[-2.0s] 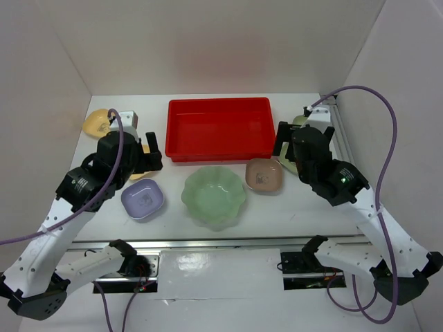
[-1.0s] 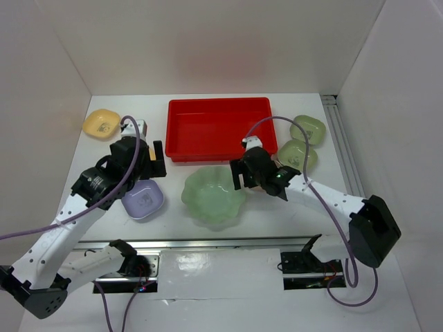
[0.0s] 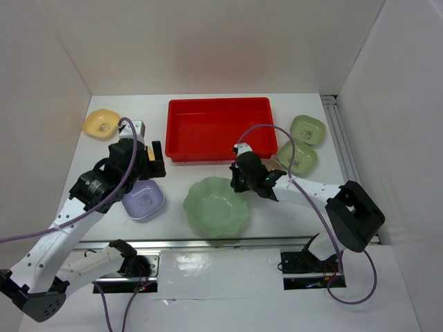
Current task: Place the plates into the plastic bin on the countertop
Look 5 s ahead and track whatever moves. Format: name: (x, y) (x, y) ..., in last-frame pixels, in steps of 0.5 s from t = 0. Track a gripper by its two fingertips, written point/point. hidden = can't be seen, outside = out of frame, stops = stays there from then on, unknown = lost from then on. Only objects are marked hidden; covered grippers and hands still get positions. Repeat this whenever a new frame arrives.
large green scalloped plate: (216, 207) (214, 209) (209, 155) (221, 121) stops
brown square plate: (264, 175) (264, 175) (264, 175) (264, 175) (264, 175) (264, 175) (264, 175) (264, 175) (265, 175) (254, 183) (239, 166)
robot's left gripper: (136, 163)/(163, 162) (134, 163)/(161, 161) (134, 172)/(160, 169) (141, 172)/(166, 169) (144, 171)/(168, 170) (150, 172)/(174, 171) (149, 172)/(173, 171) (144, 178)/(168, 176) stops
robot's right gripper: (233, 184)/(233, 184) (221, 190)/(221, 190) (226, 126)/(226, 126) (246, 103)/(246, 103) (236, 108)/(242, 111) (233, 97)/(251, 103) (266, 154)/(287, 159) (275, 178)/(293, 183) (280, 182)/(282, 183) (274, 189)/(274, 189) (255, 163)/(255, 164)

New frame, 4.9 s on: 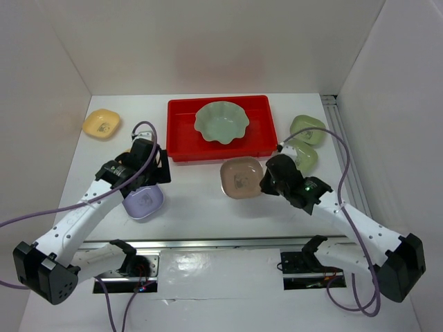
brown square plate: (242, 178) (229, 118) (222, 113) (217, 123) (216, 127) stops
purple square plate: (143, 199) (143, 199) (143, 199) (143, 199) (136, 202) (133, 206) (135, 211) (163, 173) (198, 123) (206, 120) (212, 122)
robot's left gripper: (141, 178)/(166, 175) (142, 179)/(166, 176) (143, 185)/(167, 180) (144, 187)/(164, 179) (149, 198)/(163, 192) (149, 204)/(160, 199) (156, 206)/(156, 206) (182, 168)/(182, 168) (211, 120)/(211, 120) (223, 114)/(223, 114) (225, 112)/(225, 112)
robot's right gripper: (262, 183)/(263, 183) (245, 123)/(246, 123) (240, 121)/(241, 121) (233, 120)/(236, 120) (223, 107)/(242, 109) (224, 90)/(245, 90) (224, 95)/(245, 95) (248, 91)/(270, 94) (293, 84)/(318, 93) (289, 96)/(313, 105) (286, 100)/(310, 108)

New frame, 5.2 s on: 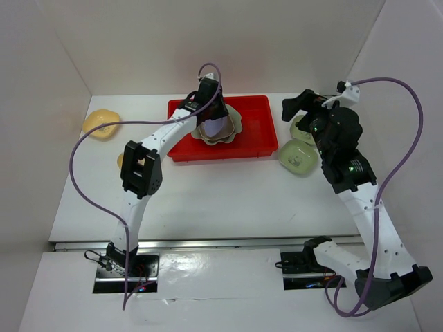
green square plate: (298, 156) (298, 156) (298, 156) (297, 156) (296, 155) (299, 152) (290, 133) (243, 109) (224, 110) (218, 119) (216, 124)
robot's left gripper: (223, 114)/(228, 113) (219, 118)/(227, 116) (190, 108)/(213, 103) (147, 152)/(172, 145) (136, 157)/(160, 150) (134, 157)/(158, 149) (129, 158)/(152, 149) (110, 163)/(129, 148) (105, 172)/(122, 158) (108, 176)/(123, 164) (119, 177)/(123, 174)
robot's right gripper: (285, 100)/(309, 108) (282, 101)/(306, 109) (289, 135)/(309, 146) (299, 155)/(315, 167) (305, 166)/(306, 167) (314, 168)/(315, 169) (316, 143)/(316, 143) (254, 113)/(254, 113) (240, 111)/(240, 111) (216, 114)/(235, 110) (219, 91)/(241, 87)

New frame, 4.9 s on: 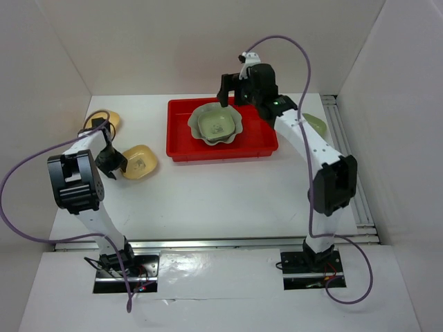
yellow square plate: (138, 162) (143, 153) (164, 127) (200, 111) (214, 118) (216, 122) stops
green square plate: (308, 129) (308, 129) hidden hidden (308, 129) (308, 129) (308, 129) (309, 129) (304, 122) (278, 99) (226, 89)
robot's left gripper: (115, 178)/(124, 171) (121, 170)/(121, 170) (123, 141)/(123, 141) (186, 116)/(186, 116) (198, 123)/(202, 122) (191, 124)/(209, 117) (181, 106)/(202, 100) (142, 107)/(163, 97) (138, 123)/(158, 112) (130, 134)/(149, 122) (129, 138)/(147, 125)
robot's right gripper: (218, 96)/(239, 92) (222, 93)/(245, 89) (254, 106)/(279, 107) (282, 119)/(308, 127) (304, 139)/(325, 153) (316, 136)/(334, 150) (317, 131)/(331, 143) (320, 143)/(323, 145) (322, 136)/(322, 136) (300, 111)/(300, 111) (239, 94)/(239, 94)

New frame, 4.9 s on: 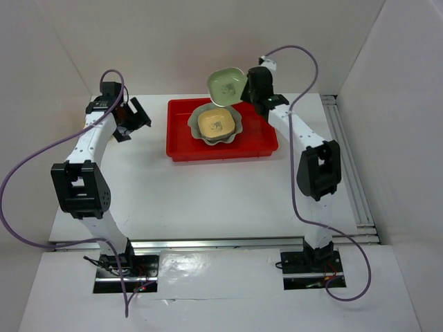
green square plate: (227, 86) (223, 99) (219, 111) (216, 122) stops
yellow square plate: (101, 123) (101, 123) (101, 123) (101, 123) (101, 125) (103, 129) (130, 116) (193, 95) (208, 107) (214, 112) (220, 118)
robot's left gripper: (131, 138)/(149, 125) (113, 138)/(128, 124) (110, 135)/(125, 120) (105, 120)/(122, 109) (103, 130)/(121, 121) (113, 130)/(113, 130) (138, 107)/(138, 107) (208, 92)/(208, 92) (222, 101)/(222, 101) (222, 105)/(226, 104) (218, 105)/(232, 99)
robot's right gripper: (247, 93)/(247, 93) (234, 112)/(234, 112) (219, 115)/(240, 116) (220, 111)/(242, 111) (231, 129)/(253, 130) (233, 129)/(254, 130) (238, 127)/(260, 129) (261, 114)/(285, 120) (266, 117)/(291, 123) stops

